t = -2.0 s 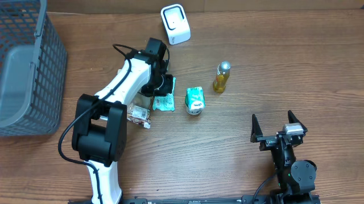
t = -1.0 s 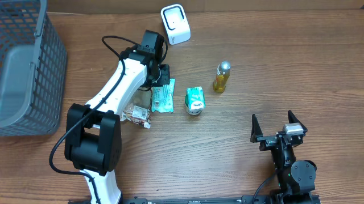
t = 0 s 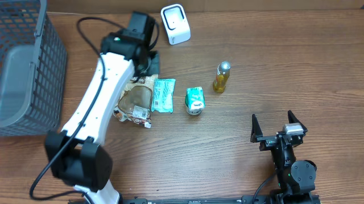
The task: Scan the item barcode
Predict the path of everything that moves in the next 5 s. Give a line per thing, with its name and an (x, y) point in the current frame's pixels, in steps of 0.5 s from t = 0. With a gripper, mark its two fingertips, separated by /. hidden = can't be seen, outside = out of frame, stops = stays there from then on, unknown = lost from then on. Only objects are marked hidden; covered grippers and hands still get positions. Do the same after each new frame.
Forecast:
robot's left gripper: (146, 70)/(146, 70) (121, 101)/(121, 101) (127, 106)/(127, 106) (114, 79)/(117, 78) (84, 73)/(112, 64) stops
robot's right gripper: (255, 116)/(287, 111) (255, 116)/(287, 111) (255, 116)/(287, 111) (255, 116)/(287, 111) (255, 116)/(287, 111) (252, 119)/(282, 113) (265, 88)/(301, 85) (237, 60)/(264, 61) (235, 49)/(264, 54) (217, 62)/(245, 62) (211, 71)/(238, 70)

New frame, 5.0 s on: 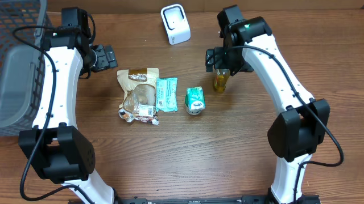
yellow bottle with silver cap: (222, 77) (222, 77) (222, 77) (224, 77) (226, 69) (206, 82) (202, 86) (211, 71) (214, 16) hidden (175, 7)
robot's right gripper: (211, 70)/(238, 70) (210, 75)/(236, 74) (217, 73)/(233, 73) (223, 74)/(232, 74) (239, 63)/(243, 66) (216, 74)/(219, 75) (212, 80)/(215, 80) (220, 70)/(225, 68) (221, 14)/(230, 13) (172, 9)/(178, 3) (173, 13)/(178, 8)

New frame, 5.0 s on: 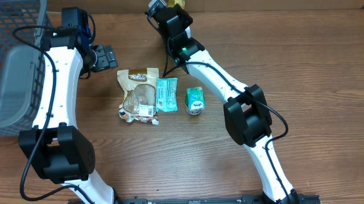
yellow bottle with silver cap: (175, 7) (173, 8) (175, 10) (177, 12) hidden (292, 67) (288, 74) (286, 79) stops
robot's right gripper: (173, 13)/(178, 7) (170, 10)/(174, 4) (171, 18)/(175, 12) (174, 18)/(179, 13) (207, 10)/(215, 6) (285, 58)/(294, 60) (288, 69)/(296, 71) (282, 74)/(297, 78) (281, 48)/(304, 55) (221, 73)/(244, 77) (198, 101)/(213, 100)

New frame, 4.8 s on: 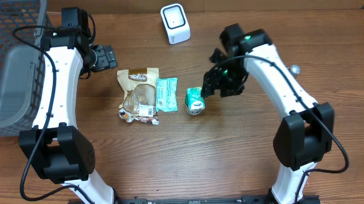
small teal tissue pack: (195, 98) (195, 98) (195, 98) (195, 98) (196, 99) (200, 88) (204, 77) (206, 65) (209, 53) (196, 37) (184, 21)
robot's right gripper: (203, 97)/(219, 96) (198, 98)/(208, 98) (199, 97)/(207, 97) (199, 100)/(207, 100) (201, 100)/(201, 100) (201, 91)/(201, 91) (209, 83)/(209, 83) (209, 79)/(209, 79) (215, 50)/(215, 50) (194, 4)/(194, 4) (179, 8)/(179, 8)

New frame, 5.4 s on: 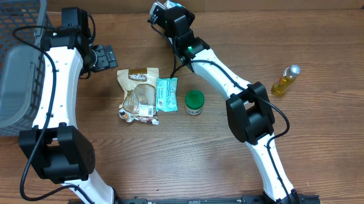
small teal tissue pack: (173, 8) (173, 15) (173, 21) hidden (234, 68) (245, 85) (255, 98) stops
robot's right gripper: (177, 12)/(177, 12) (178, 11)/(178, 11) (177, 26)/(177, 26) (181, 12)/(181, 12) (230, 57)/(230, 57) (250, 89)/(251, 89) (251, 93)/(260, 92) (222, 82)/(245, 85) (208, 65)/(230, 75) (197, 63)/(222, 70) (188, 79)/(215, 84)

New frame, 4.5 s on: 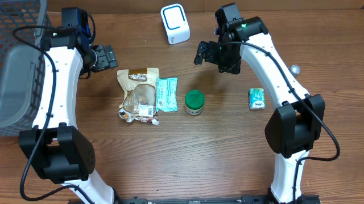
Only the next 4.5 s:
robot's right gripper: (197, 63)/(222, 70) (188, 79)/(215, 84) (183, 102)/(209, 105) (183, 101)/(209, 104) (184, 99)/(207, 104) (185, 97)/(205, 104) (186, 98)/(204, 104) (190, 102)/(206, 100) (190, 102)/(215, 97) (193, 101)/(219, 100)

